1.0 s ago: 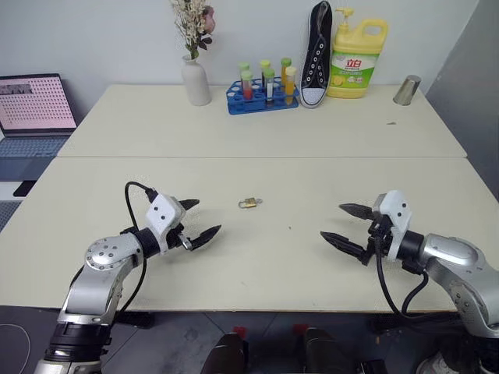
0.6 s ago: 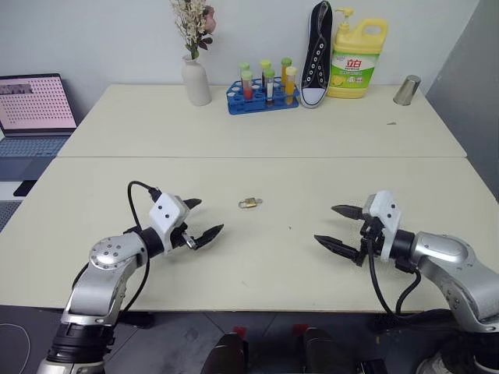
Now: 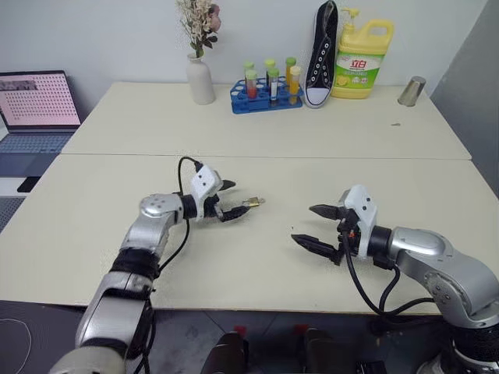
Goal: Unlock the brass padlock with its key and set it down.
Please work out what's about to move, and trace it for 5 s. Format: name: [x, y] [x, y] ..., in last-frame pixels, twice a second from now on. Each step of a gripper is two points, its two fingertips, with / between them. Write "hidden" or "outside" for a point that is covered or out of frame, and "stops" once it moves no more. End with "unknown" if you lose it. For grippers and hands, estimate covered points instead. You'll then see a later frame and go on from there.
brass padlock with key: [252, 203] [250, 203] [250, 203] [251, 218] [269, 219] [272, 222] [273, 224] [275, 226] stops
left gripper: [236, 184]/[250, 207] [245, 188]/[256, 211] [253, 196]/[258, 210] [255, 213]/[257, 224] [273, 212]/[272, 225] [277, 214]/[275, 228] [278, 217]/[276, 230] [280, 218]/[278, 231] [285, 221]/[282, 232] [285, 219]/[282, 231] [283, 217]/[280, 229]
right gripper: [309, 208]/[291, 235] [312, 213]/[291, 236] [314, 212]/[293, 235] [323, 213]/[302, 238] [306, 217]/[290, 244] [295, 216]/[280, 243] [284, 222]/[279, 232] [284, 225]/[281, 228] [288, 228]/[287, 230] [288, 226]/[286, 228] [285, 224]/[283, 228]

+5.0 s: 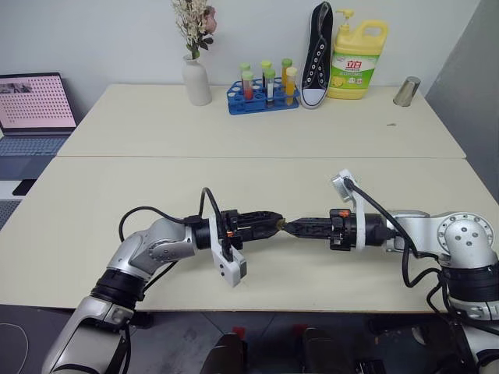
left gripper: [283, 217]/[280, 229] [284, 215]/[281, 228] [284, 215]/[281, 229] [284, 216]/[281, 230] [285, 215]/[282, 229] [275, 212]/[278, 242] [255, 194]/[259, 201] [269, 219]/[273, 220] [273, 226]/[276, 226] [277, 228]/[280, 227] [267, 233]/[269, 240]

